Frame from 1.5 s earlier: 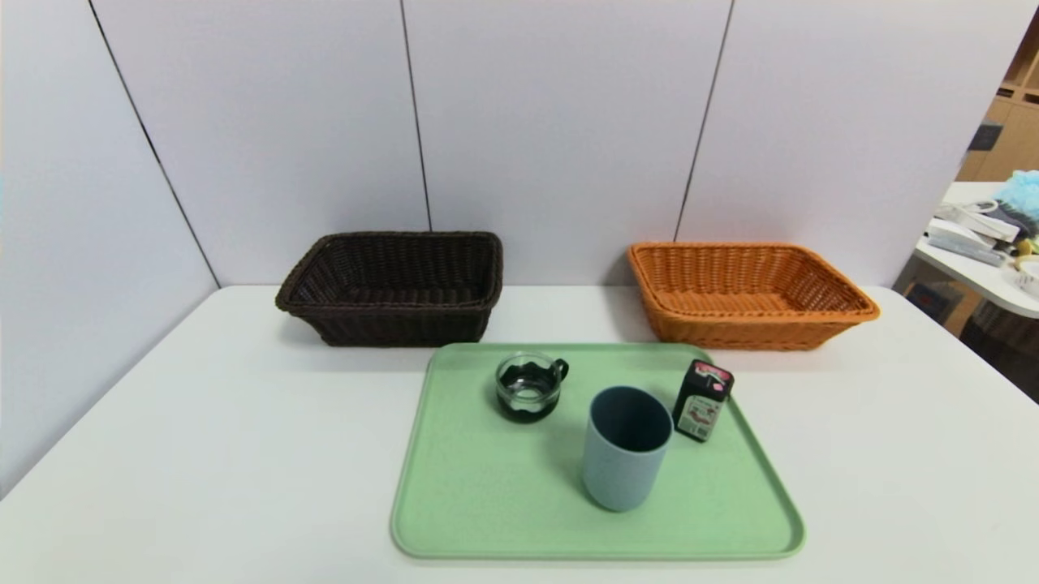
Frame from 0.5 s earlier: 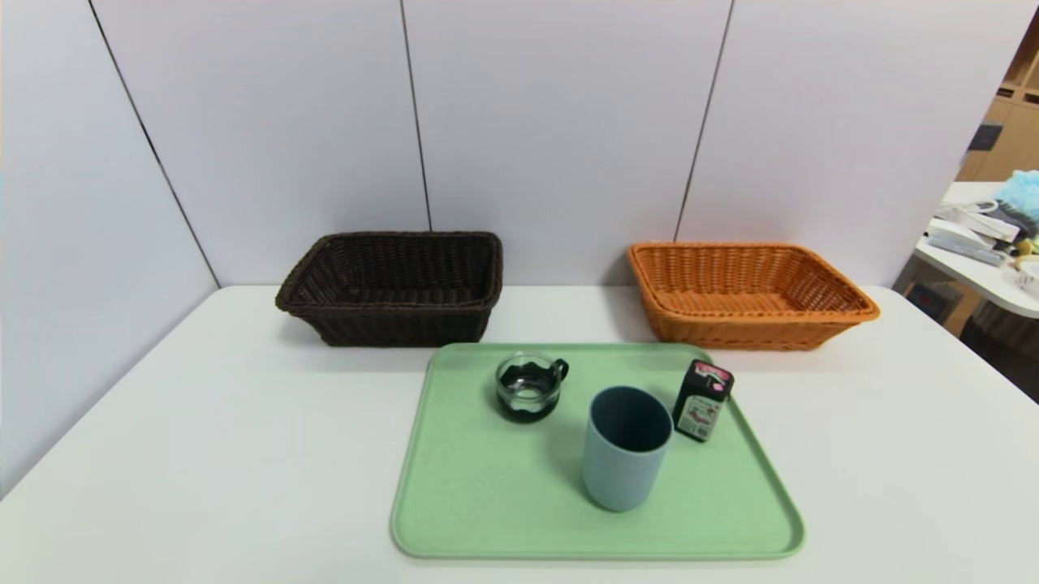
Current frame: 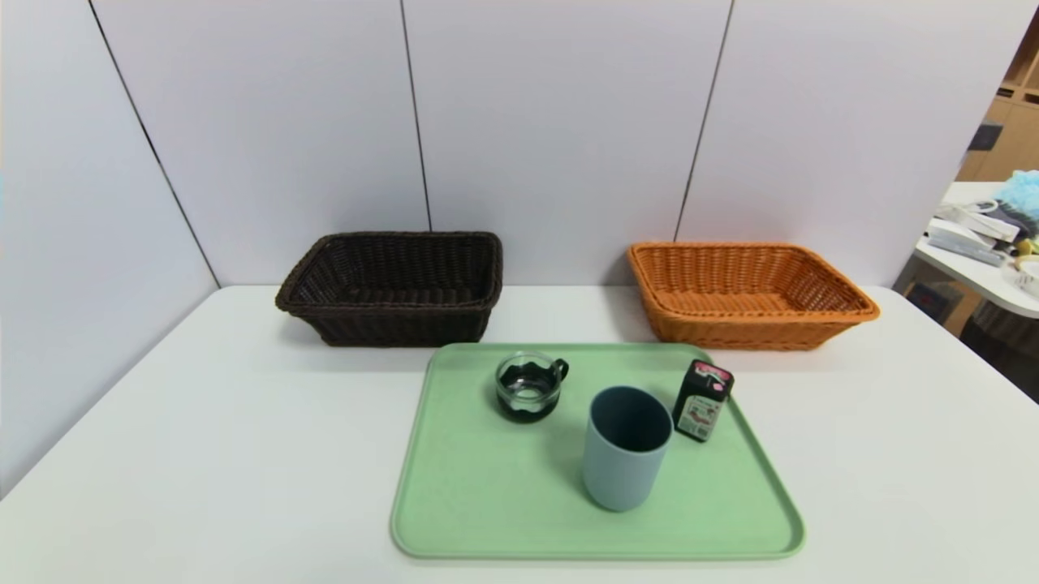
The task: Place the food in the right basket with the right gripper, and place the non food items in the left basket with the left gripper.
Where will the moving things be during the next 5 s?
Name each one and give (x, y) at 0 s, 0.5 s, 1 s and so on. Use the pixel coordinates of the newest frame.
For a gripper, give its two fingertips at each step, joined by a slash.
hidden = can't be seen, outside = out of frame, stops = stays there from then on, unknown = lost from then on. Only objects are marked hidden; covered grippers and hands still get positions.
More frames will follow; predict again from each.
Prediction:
robot's left gripper: outside outside outside outside outside/(49, 381) (135, 348)/(229, 355) (193, 369)/(282, 383) (188, 392)/(277, 409) (185, 402)/(275, 421) (178, 412)/(268, 432) (174, 418)/(264, 439)
robot's right gripper: outside outside outside outside outside (1004, 408)/outside (941, 447)/(1023, 415) (890, 456)/(965, 420) (823, 445)/(890, 413) (768, 486)/(822, 435) (728, 453)/(784, 412)

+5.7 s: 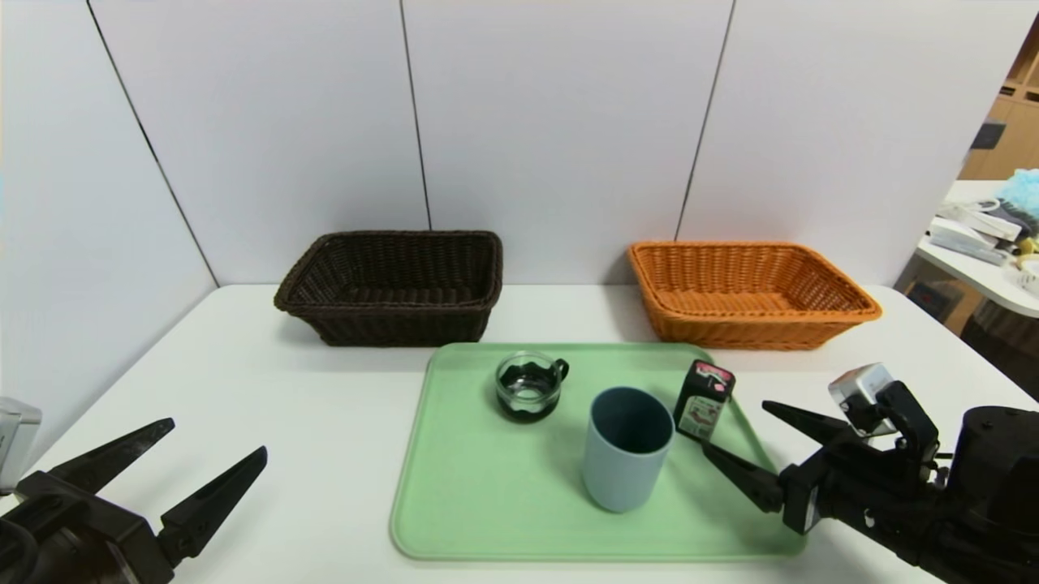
small black candy box: (703, 401) (703, 401) (703, 401) (703, 401) (708, 397) (713, 383) (727, 357) (750, 329) (766, 290) (771, 265) (756, 259)
robot's left gripper: (168, 428)/(258, 449) (167, 429)/(257, 451) (166, 433)/(256, 455) (163, 438)/(253, 460) (161, 444)/(252, 466) (158, 444)/(249, 467) (159, 447)/(249, 471) (155, 449)/(246, 472) (148, 466)/(239, 491) stops
robot's right gripper: (708, 437)/(765, 399) (693, 424)/(749, 387) (676, 404)/(731, 370) (676, 389)/(717, 366) (687, 388)/(710, 374) (694, 371)/(719, 358) (706, 344)/(733, 332) (726, 320)/(755, 308) (744, 276)/(774, 264) (750, 251)/(781, 242) (736, 243)/(764, 235)

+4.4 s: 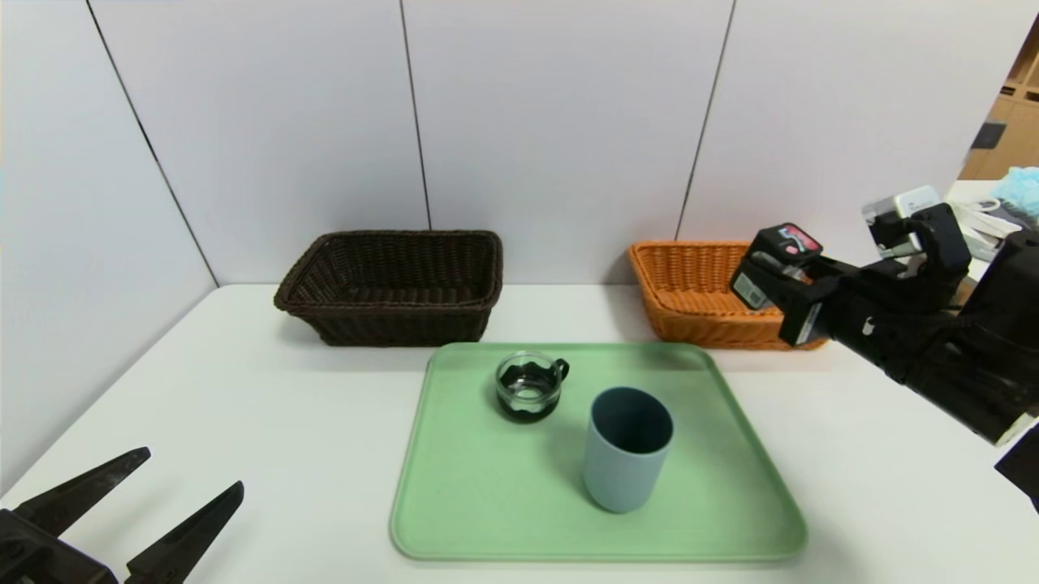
small black candy box: (774, 266) (759, 260) (744, 254) (736, 264) (730, 276) (727, 281) (739, 294) (750, 303) stops
robot's left gripper: (145, 457)/(237, 483) (147, 458)/(238, 484) (149, 465)/(240, 491) (150, 472)/(241, 498) (153, 480)/(243, 506) (153, 480)/(243, 507) (153, 480)/(243, 507) (152, 480)/(242, 507) (151, 480)/(241, 506) (147, 481)/(238, 508) (142, 486)/(233, 514)
robot's right gripper: (751, 255)/(782, 245) (740, 243)/(768, 235) (727, 241)/(754, 234) (718, 254)/(745, 249) (714, 268)/(740, 262) (712, 269)/(738, 264) (712, 271)/(747, 264) (702, 273)/(755, 263) (702, 288)/(765, 274) (762, 289)/(843, 271) (835, 338)/(933, 317)

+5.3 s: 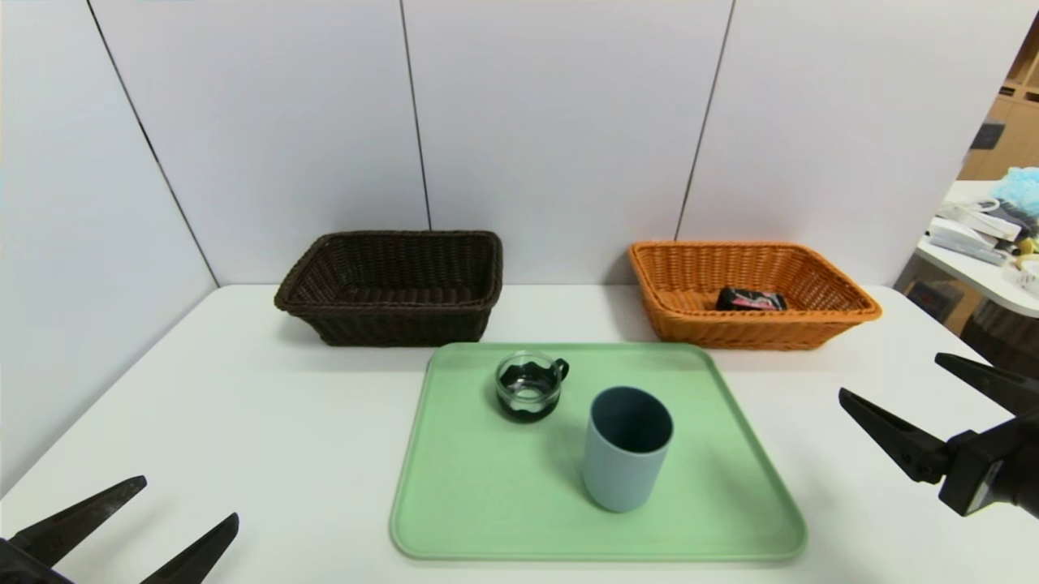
robot's left gripper: (141, 485)/(232, 513) (141, 503)/(230, 538) (161, 496)/(239, 548) (198, 494)/(263, 562) (256, 432)/(319, 493) (330, 401)/(393, 451) (383, 401)/(447, 448) (424, 400)/(490, 454) (477, 421)/(547, 486) (505, 447)/(575, 520) (534, 423)/(605, 487)
robot's right gripper: (848, 382)/(940, 351) (868, 408)/(961, 372) (878, 426)/(971, 388) (891, 443)/(985, 403) (893, 443)/(987, 402) (890, 450)/(983, 407) (888, 454)/(981, 411) (884, 458)/(975, 413) (882, 463)/(972, 418) (877, 481)/(966, 435) (881, 490)/(970, 443)

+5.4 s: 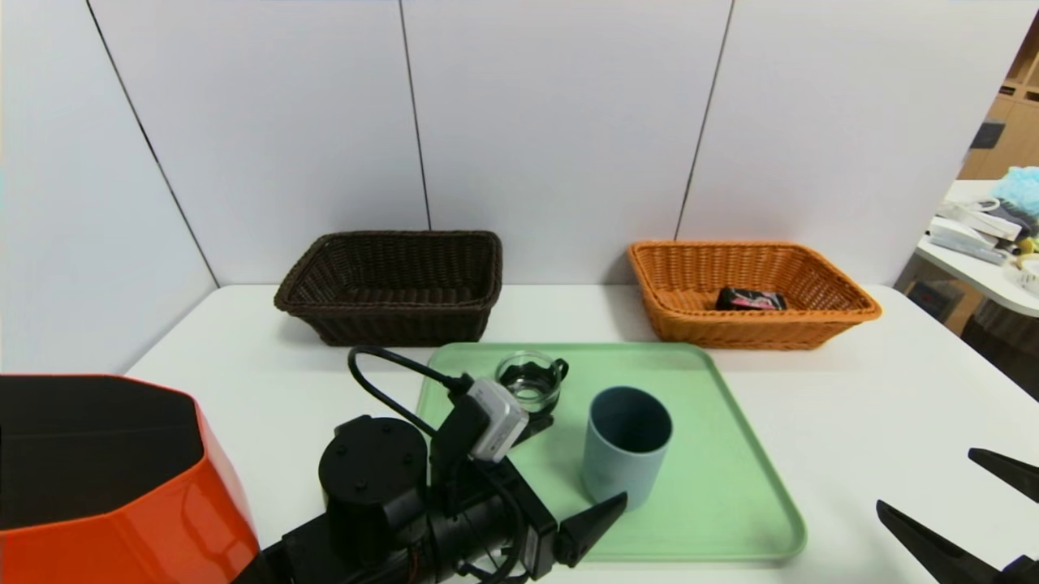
blue plastic cup: (625, 449) (625, 449) (625, 449) (628, 449) (632, 449) (623, 441) (596, 418) (549, 380) (477, 327) (416, 278) (389, 251)
robot's left gripper: (549, 424)/(620, 492) (574, 427)/(648, 498) (594, 421)/(668, 490) (613, 414)/(687, 482) (628, 417)/(678, 462) (622, 414)/(671, 456) (593, 389)/(643, 430) (548, 352)/(600, 388) (473, 306)/(524, 331) (405, 258)/(454, 272) (376, 230)/(421, 238)
robot's right gripper: (883, 493)/(972, 446) (881, 495)/(969, 448) (880, 500)/(968, 451) (879, 504)/(967, 456) (878, 508)/(965, 459) (873, 509)/(959, 460) (869, 513)/(953, 462) (870, 513)/(955, 461) (869, 518)/(952, 465) (868, 525)/(950, 471) (867, 532)/(949, 478)

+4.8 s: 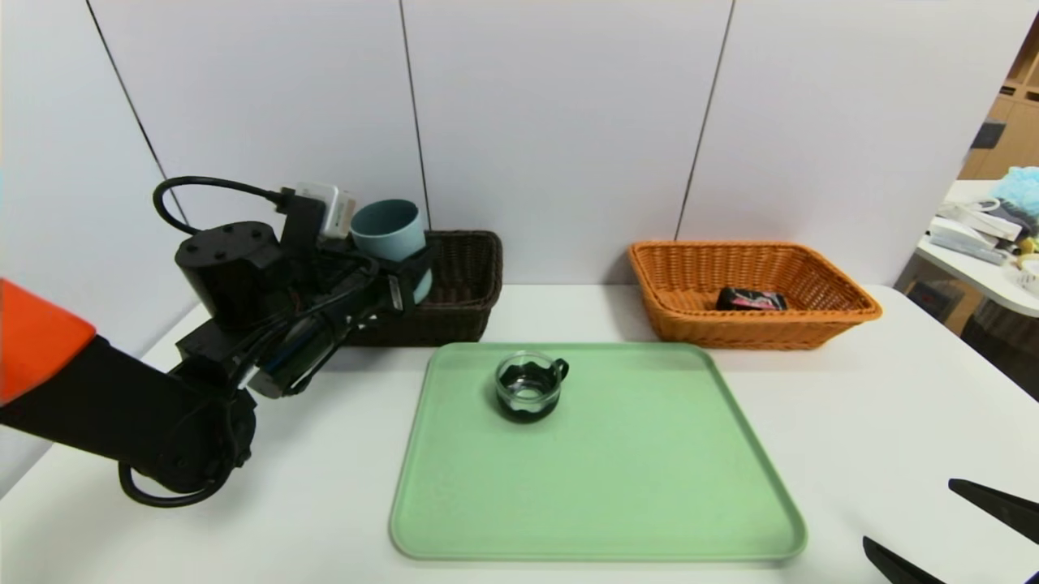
blue plastic cup: (395, 253) (381, 248) (392, 261) (413, 273) (439, 280) (450, 286) stops
robot's left gripper: (386, 236)/(433, 246) (369, 233)/(413, 240) (371, 239)/(413, 245) (367, 238)/(421, 244) (362, 243)/(422, 251) (350, 254)/(415, 267) (365, 285)/(423, 318) (380, 316)/(425, 377) (392, 320)/(424, 400) (365, 325)/(387, 414) (322, 340)/(327, 447)
robot's right gripper: (867, 530)/(950, 476) (867, 534)/(949, 480) (867, 535)/(949, 481) (867, 535)/(949, 481) (867, 539)/(949, 485) (871, 544)/(954, 489) (883, 564)/(965, 506) (896, 576)/(979, 516) outside/(1002, 530) outside/(1009, 532) outside/(1010, 543)

